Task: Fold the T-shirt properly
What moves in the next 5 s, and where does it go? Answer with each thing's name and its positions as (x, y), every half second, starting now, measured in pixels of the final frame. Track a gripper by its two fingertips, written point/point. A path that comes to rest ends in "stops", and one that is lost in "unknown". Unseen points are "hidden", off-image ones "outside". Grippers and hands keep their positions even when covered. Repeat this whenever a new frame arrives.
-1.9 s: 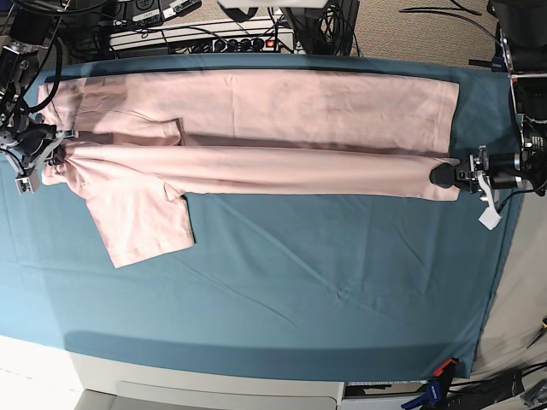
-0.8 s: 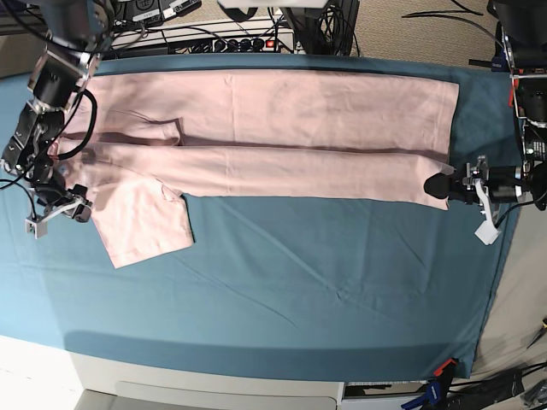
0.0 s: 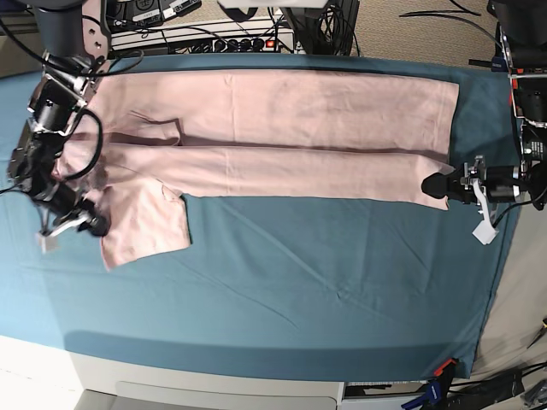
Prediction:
pink T-shirt: (238, 143) (242, 140) (246, 137) stops
robot's left gripper: (434, 197)/(426, 195) (434, 197)/(426, 195) (434, 197)/(426, 195) (428, 197)/(420, 195) (408, 196)/(401, 194) (396, 195)/(389, 193) stops
robot's right gripper: (112, 226)/(112, 225) (138, 188)/(137, 188) (159, 117)/(159, 118) (165, 113)/(164, 113) (169, 110)/(160, 116) (165, 163)/(164, 163) (152, 176)/(152, 176) (152, 173)/(152, 173) (129, 175)/(128, 175) (201, 172)/(201, 172) (243, 152)/(240, 154)

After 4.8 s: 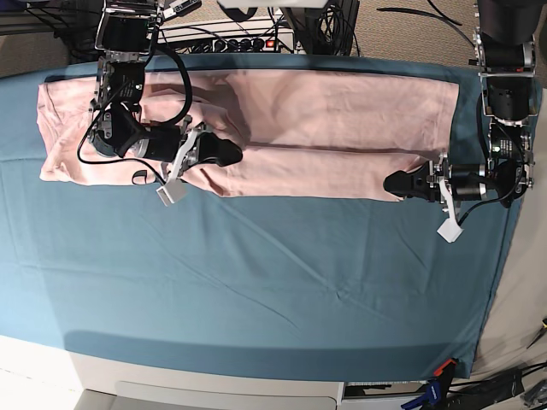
pink T-shirt: (247, 134) (247, 134) (248, 134) (248, 134) (249, 134) (249, 134) (250, 134) (250, 134) (250, 134) (244, 133) (213, 133)
robot's left gripper: (396, 195)/(389, 193) (404, 203)/(397, 202) (417, 220)/(406, 217) (436, 248)/(427, 245) (442, 213)/(434, 211) (411, 197)/(404, 195) (454, 196)/(445, 194) (460, 160)/(451, 160) (434, 164)/(429, 163) (427, 159)/(425, 158) (309, 146)/(308, 144)
robot's right gripper: (238, 149)/(238, 149) (235, 160)/(229, 164) (231, 163)/(226, 167) (232, 163)/(226, 167) (232, 163)/(226, 167) (232, 163)/(226, 167) (231, 162)/(225, 166) (230, 164)/(224, 168) (229, 164)/(223, 168) (63, 192)/(57, 191) (41, 184)/(35, 182)

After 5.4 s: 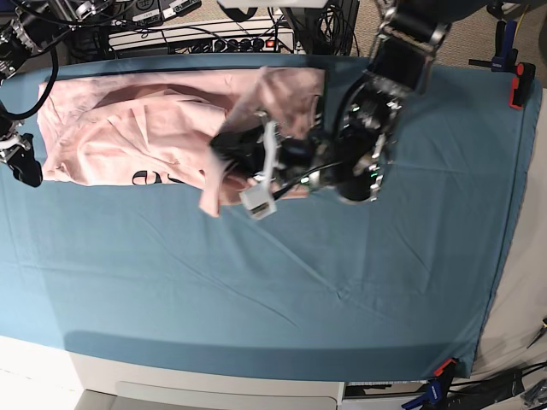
robot's left gripper: (215, 153)/(214, 150) (194, 156)/(193, 153) (179, 148)/(172, 132) (232, 148)/(232, 148) (247, 138)/(247, 138) (172, 104)/(172, 104) (233, 160)/(233, 160) (195, 171)/(195, 170) (218, 188)/(217, 188) (268, 215)/(259, 205) (255, 219)/(239, 200)
robot's right gripper: (44, 177)/(38, 175) (45, 175)/(38, 173) (45, 175)/(38, 173) (45, 175)/(38, 173) (45, 175)/(38, 173) (45, 175)/(38, 173) (45, 175)/(38, 173) (45, 175)/(38, 173) (44, 176)/(38, 174) (19, 150)/(6, 137) (66, 153)/(56, 141)

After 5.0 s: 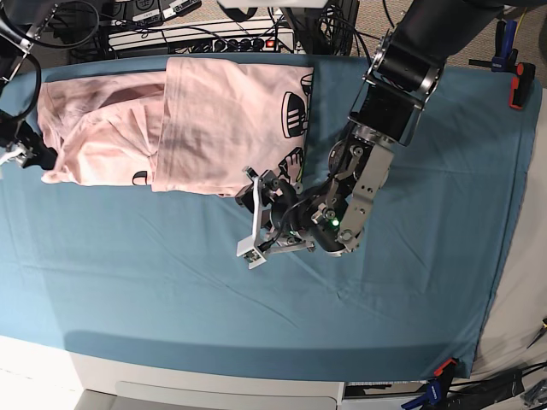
pink T-shirt: (178, 129) (180, 129) (181, 129) (185, 129) (197, 129) (225, 128) (234, 129) stops
robot's left gripper: (255, 219)/(239, 200) (257, 219)/(241, 200) (258, 219)/(241, 200) (258, 219)/(241, 200) (293, 228)/(277, 210) (345, 240)/(327, 224) (372, 250)/(353, 236) (371, 250)/(353, 236) (371, 250)/(352, 236) (371, 250)/(352, 236) (367, 228)/(349, 214)
robot's right gripper: (64, 152)/(54, 140) (83, 160)/(76, 148) (82, 151)/(75, 140) (81, 134)/(81, 133) (102, 154)/(101, 154) (197, 143)/(196, 144) (259, 131)/(258, 132) (250, 154)/(248, 155) (255, 148)/(253, 149) (295, 125)/(281, 141) (199, 144)/(175, 157)

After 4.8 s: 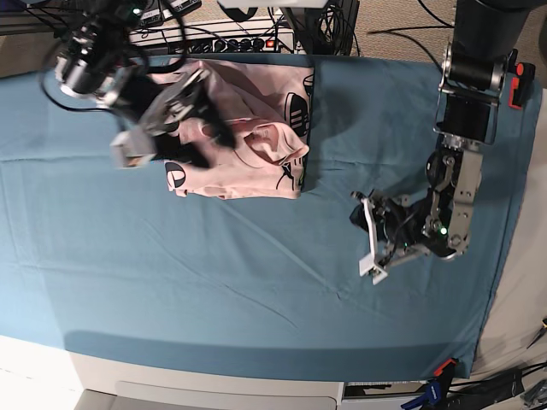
robot's left gripper: (370, 236)/(352, 222) (366, 223)/(348, 209) (366, 223)/(348, 210) (366, 223)/(348, 210) (344, 194)/(329, 180) (360, 149)/(349, 136) (329, 114)/(319, 102) (328, 98)/(318, 83) (328, 95)/(315, 80) (335, 89)/(315, 67) (331, 89)/(310, 67)
robot's right gripper: (240, 134)/(219, 153) (171, 137)/(163, 140) (166, 149)/(166, 149) (250, 99)/(250, 99) (243, 105)/(241, 106) (142, 154)/(118, 159) (170, 177)/(152, 176) (175, 199)/(163, 198) (169, 200)/(159, 200) (174, 194)/(163, 194) (209, 174)/(197, 178)

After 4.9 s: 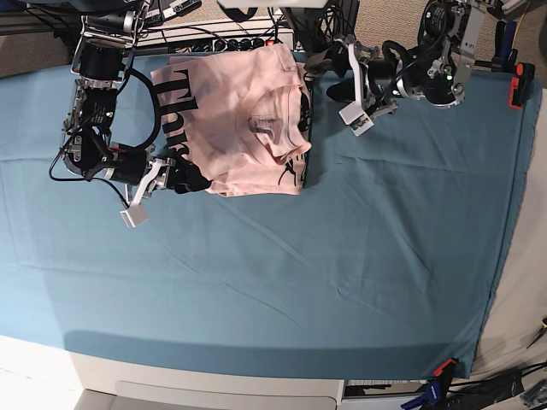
pink T-shirt: (236, 121) (235, 121) (235, 120) (234, 120) (233, 123) (249, 131) (272, 144) (285, 153) (296, 161) (306, 169) (309, 171)
robot's left gripper: (334, 89)/(313, 67) (330, 89)/(308, 68) (316, 90)/(293, 70) (306, 81)/(283, 62) (300, 79)/(297, 77) (330, 114)/(327, 111) (350, 173)/(347, 170) (369, 228)/(366, 226) (346, 229)/(343, 227) (341, 232)/(338, 230) (389, 276)/(372, 264)
robot's right gripper: (209, 174)/(197, 178) (201, 173)/(200, 173) (201, 173)/(200, 173) (201, 173)/(200, 173) (200, 174)/(198, 174) (197, 166)/(195, 166) (207, 136)/(206, 136) (249, 117)/(249, 117) (275, 107)/(275, 107) (283, 101)/(283, 101) (275, 119)/(275, 119)

